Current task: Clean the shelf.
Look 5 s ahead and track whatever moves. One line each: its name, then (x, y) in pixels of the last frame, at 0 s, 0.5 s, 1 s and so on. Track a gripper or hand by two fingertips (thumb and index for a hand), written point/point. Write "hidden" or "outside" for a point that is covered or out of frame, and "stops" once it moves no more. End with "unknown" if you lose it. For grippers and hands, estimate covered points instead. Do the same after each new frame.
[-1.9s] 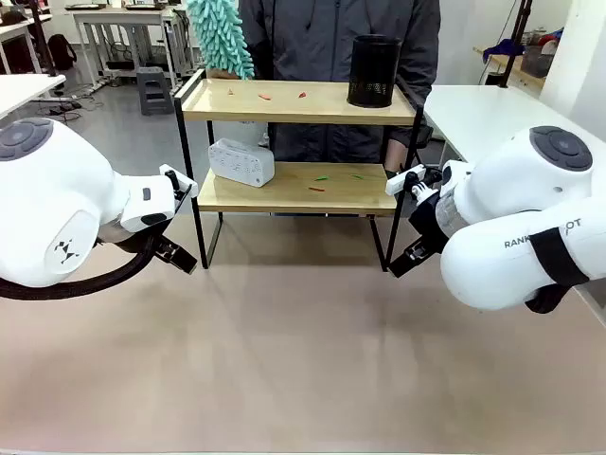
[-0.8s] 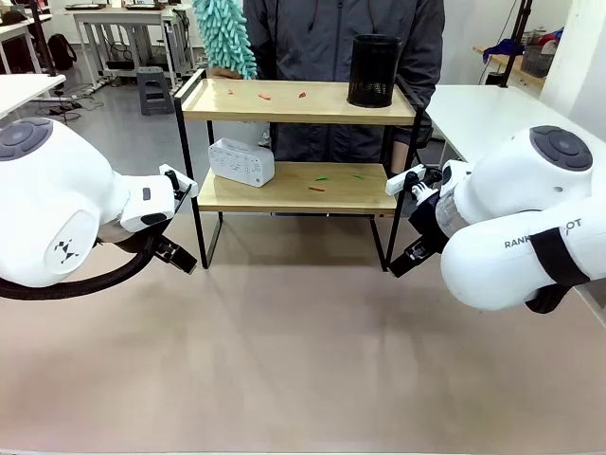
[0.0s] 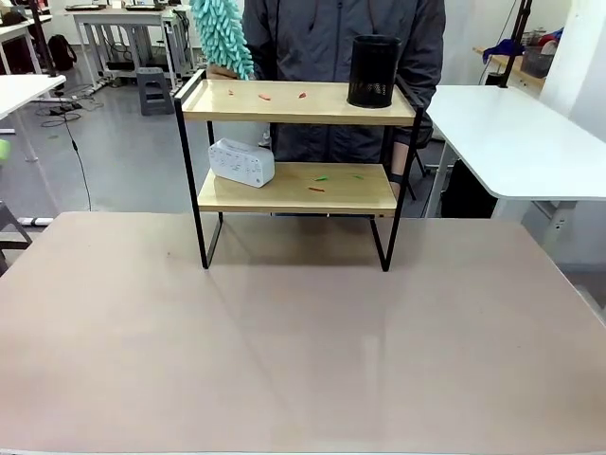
turquoise microfiber duster: (223, 36) (186, 19) (137, 79) (133, 109) (135, 119) (135, 119) (138, 121) (140, 122) (140, 122) (137, 121) (33, 131)
hand on the left: (231, 71)/(237, 79) (203, 66)/(194, 76) (178, 81)/(174, 94) (168, 93)/(170, 107) (164, 98)/(170, 113) (164, 98)/(170, 113) (166, 100)/(172, 115) (167, 100)/(173, 116) (167, 100)/(173, 116) (199, 154)/(176, 161) (254, 193)/(248, 213)
hand on the right: (387, 193)/(390, 209) (388, 193)/(390, 209) (387, 193)/(389, 209) (385, 193)/(388, 208) (384, 192)/(387, 208) (384, 193)/(387, 208) (384, 193)/(387, 209) (384, 193)/(387, 209) (384, 193)/(387, 209) (383, 193)/(385, 209) (365, 195)/(365, 214)
robot's left gripper: (2, 156)/outside outside outside outside (16, 51)/(31, 110) (97, 94)/(97, 144) (118, 108)/(116, 158) (120, 107)/(121, 145) (124, 121)/(124, 131) (120, 119)/(121, 126) outside

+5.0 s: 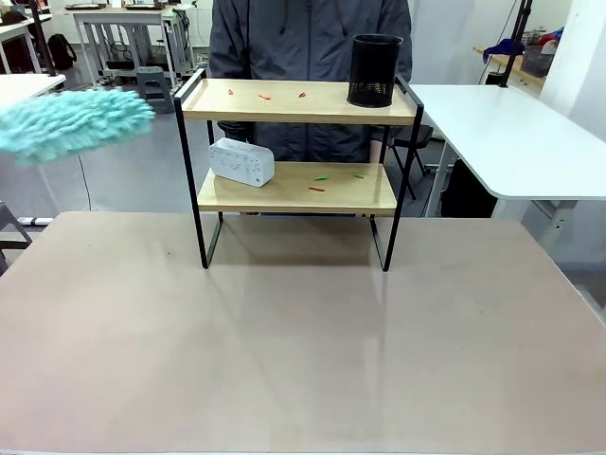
turquoise microfiber duster: (33, 131) (14, 214) (5, 194) (4, 191) (3, 187) (11, 220) (63, 217) (114, 214) (155, 206) (190, 195) (226, 186)
white power strip: (241, 162) (241, 162) (241, 162) (249, 148) (279, 81) (268, 23) (278, 19) (288, 15) (300, 11) (315, 7) (327, 8)
hand on the left: (254, 193)/(248, 213) (237, 180)/(230, 197) (236, 149)/(219, 162) (251, 129)/(235, 141) (263, 74)/(284, 87) (255, 28)/(281, 27) (265, 23)/(291, 21) (274, 17)/(302, 15) (287, 10)/(315, 9) (302, 4)/(329, 3) (314, 6)/(341, 5)
hand on the right: (365, 195)/(365, 214) (365, 197)/(365, 214) (364, 193)/(365, 212) (363, 190)/(365, 209) (363, 191)/(365, 209) (364, 196)/(365, 213) (369, 195)/(371, 211) (375, 194)/(377, 209) (380, 193)/(382, 209) (385, 193)/(387, 209) (387, 193)/(389, 208)
robot's left gripper: outside outside outside outside outside outside (21, 277)/(19, 275) (89, 255)/(85, 255) (105, 232)/(99, 233) (169, 233)/(162, 234) (211, 219)/(205, 219)

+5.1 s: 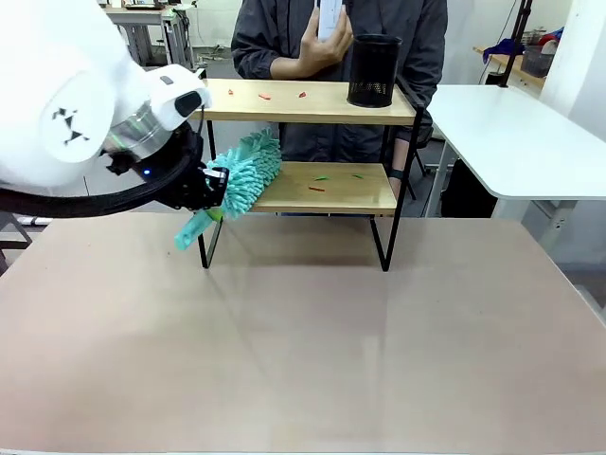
turquoise microfiber duster: (234, 185) (259, 185) (260, 185) (261, 185) (273, 183) (328, 196) (318, 208) (249, 217) (162, 219) (88, 204) (15, 188)
white power strip: (329, 9) (330, 7) (332, 8) (334, 9) (336, 9) (337, 8) (339, 8) (340, 10) (331, 30) (309, 76) (287, 122)
thin red scrap: (316, 189) (316, 189) (316, 189) (316, 189) (316, 189) hidden (380, 274) stops
small green scrap: (321, 178) (321, 178) (321, 178) (321, 178) (321, 178) hidden (378, 267) stops
small green scrap: (357, 176) (357, 176) (357, 176) (357, 176) (357, 176) hidden (399, 264) stops
hand on the left: (316, 7)/(344, 6) (317, 3)/(345, 2) (320, 5)/(347, 4) (321, 6)/(348, 6) (323, 8)/(350, 8) (324, 5)/(352, 6) (326, 6)/(354, 7) (328, 8)/(355, 10) (319, 26)/(340, 30) (298, 67)/(304, 77) (277, 107)/(267, 123)
robot's left gripper: (218, 217)/(211, 218) (244, 215)/(237, 215) (246, 216)/(239, 216) (246, 216)/(239, 216) (258, 213)/(251, 213) (309, 225)/(303, 224) (302, 236)/(297, 235) (223, 243)/(218, 241) (46, 248)/(42, 247) outside outside

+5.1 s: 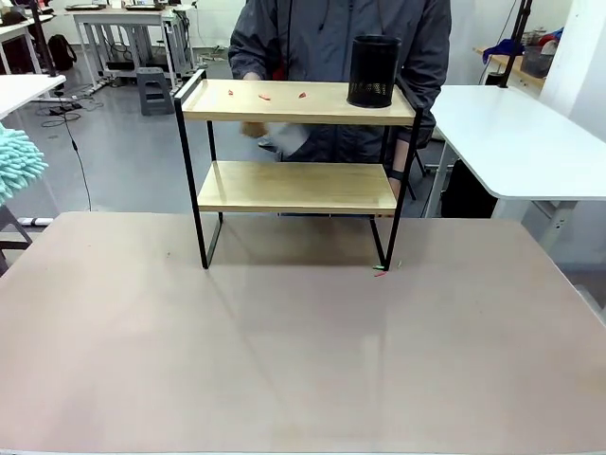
turquoise microfiber duster: (0, 185) (0, 184) (0, 168) (0, 142) (85, 91) (138, 61) (171, 47) (196, 66) (221, 79) (247, 80) (245, 76)
white power strip: (282, 131) (248, 152) (235, 161) stops
black mesh pen holder: (373, 71) (373, 71) (362, 57) (345, 34) (329, 14) (319, 8) (312, 11) (319, 13) (326, 16) (329, 19) (332, 22)
hand on the left: (273, 116)/(259, 133) (328, 64)/(311, 51) (346, 34)/(336, 16) (339, 19)/(343, 12) (319, 5)/(333, 6) (306, 0)/(322, 2) (297, 0)/(310, 1) (304, 0)/(317, 2) (311, 4)/(324, 5) (315, 10)/(328, 9) (320, 16)/(332, 13)
hand on the right: (387, 193)/(389, 209) (387, 193)/(389, 209) (392, 197)/(394, 214) (399, 204)/(402, 222) (387, 196)/(390, 212) (381, 195)/(384, 210) (378, 197)/(381, 212) (381, 195)/(384, 210) (383, 194)/(386, 209) stops
robot's left gripper: outside outside outside outside (89, 79)/(80, 83) (99, 81)/(90, 85) (167, 56)/(158, 60) (197, 85)/(189, 88) (225, 97)/(217, 100) (265, 110)/(258, 112) (181, 91)/(179, 95)

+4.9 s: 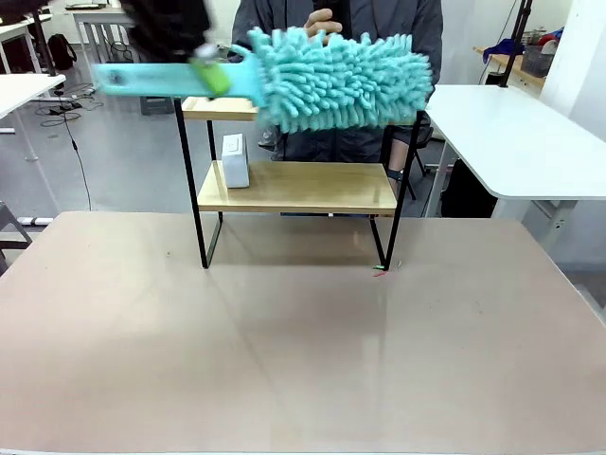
turquoise microfiber duster: (267, 82) (156, 55) (44, 29) (6, 132) (27, 193) (19, 178) (21, 179) (3, 57) (97, 155) (195, 251) (257, 261)
black mesh pen holder: (331, 21) (334, 24) (336, 28) (339, 27) (348, 31) (364, 66) stops
hand on the left: (319, 15)/(331, 12) (321, 18)/(334, 15) (323, 21)/(336, 19) (326, 19)/(339, 16) (333, 16)/(345, 15) (340, 52)/(347, 64) (308, 106)/(312, 123) (277, 182)/(275, 199) (283, 193)/(278, 211) (288, 190)/(282, 209) (279, 191)/(273, 210)
hand on the right: (385, 193)/(388, 209) (386, 193)/(388, 209) (386, 193)/(388, 209) (386, 193)/(388, 209) (386, 193)/(388, 208) (385, 192)/(387, 208) (382, 192)/(384, 208) (386, 192)/(388, 208) (399, 201)/(401, 218) (404, 206)/(407, 225) (395, 204)/(398, 222)
robot's left gripper: (219, 91)/(215, 96) (126, 53)/(126, 59) outside outside outside outside outside outside (25, 274)/(34, 277) (25, 268)/(34, 271) (155, 287)/(158, 289)
robot's right gripper: outside outside outside outside outside outside outside outside (576, 166)/outside (568, 187)/(602, 142) (433, 228)/(455, 191)

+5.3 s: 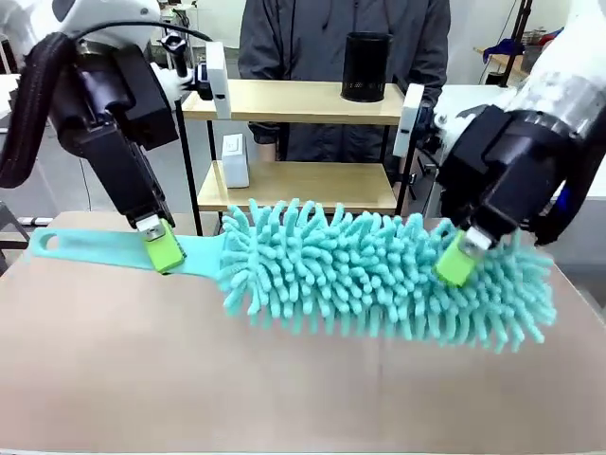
turquoise microfiber duster: (294, 267) (304, 274) (312, 279) (311, 280) (426, 171) (557, 124) (556, 168) (538, 203) (529, 188) (477, 131) (425, 74)
hand on the right: (390, 203)/(393, 221) (394, 204)/(397, 222) (398, 205)/(401, 224) (398, 205)/(401, 224) (398, 205)/(401, 224) (399, 204)/(401, 223) (467, 184)/(442, 203) (512, 166)/(484, 180) (491, 154)/(499, 159) (457, 125)/(460, 132) (424, 95)/(421, 104)
robot's left gripper: (171, 268)/(175, 270) (179, 273)/(183, 275) (174, 274)/(178, 277) (158, 259)/(180, 275) (24, 142)/(64, 177) outside outside outside outside outside outside
robot's right gripper: (412, 297)/(438, 273) (438, 315)/(458, 306) (436, 318)/(454, 311) (440, 317)/(447, 314) (511, 243)/(520, 237) outside (548, 224)/(549, 215) (555, 222)/(556, 214) (556, 229)/(559, 206) (562, 221)/(571, 186) outside

